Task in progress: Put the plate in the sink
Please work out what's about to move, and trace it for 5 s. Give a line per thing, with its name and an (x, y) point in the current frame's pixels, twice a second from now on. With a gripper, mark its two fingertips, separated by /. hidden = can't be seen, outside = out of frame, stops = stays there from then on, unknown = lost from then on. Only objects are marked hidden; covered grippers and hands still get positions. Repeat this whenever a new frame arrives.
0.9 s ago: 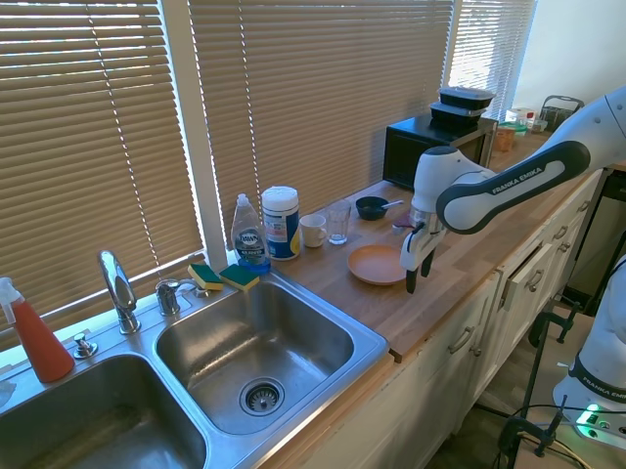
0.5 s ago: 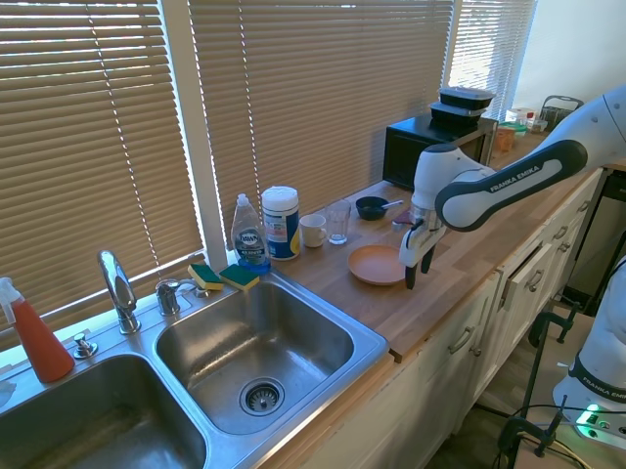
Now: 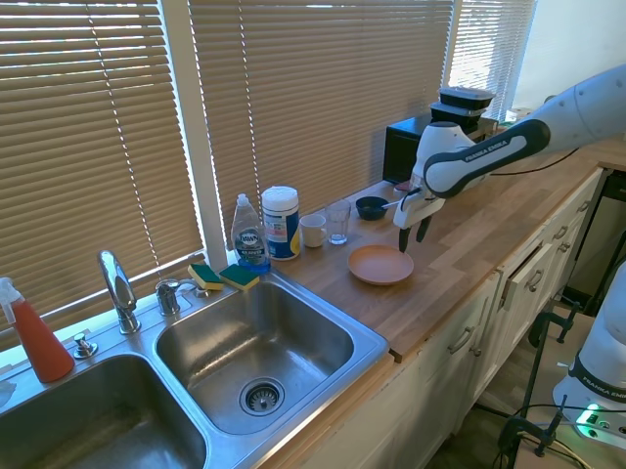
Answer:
orange plate: (380, 265) (380, 265) (380, 265) (379, 266) (377, 268) (373, 268) (367, 268) (343, 267) (297, 302) (258, 351) (250, 373)
gripper: (417, 243)/(401, 253) (402, 246)/(387, 252) (399, 254)/(385, 260) (396, 258)/(386, 262) (391, 260)/(386, 262) (387, 261)/(387, 261) (382, 258)/(382, 258) (360, 252)/(360, 252) (322, 274)/(322, 274) (278, 325)/(278, 325) (269, 344)/(269, 344)

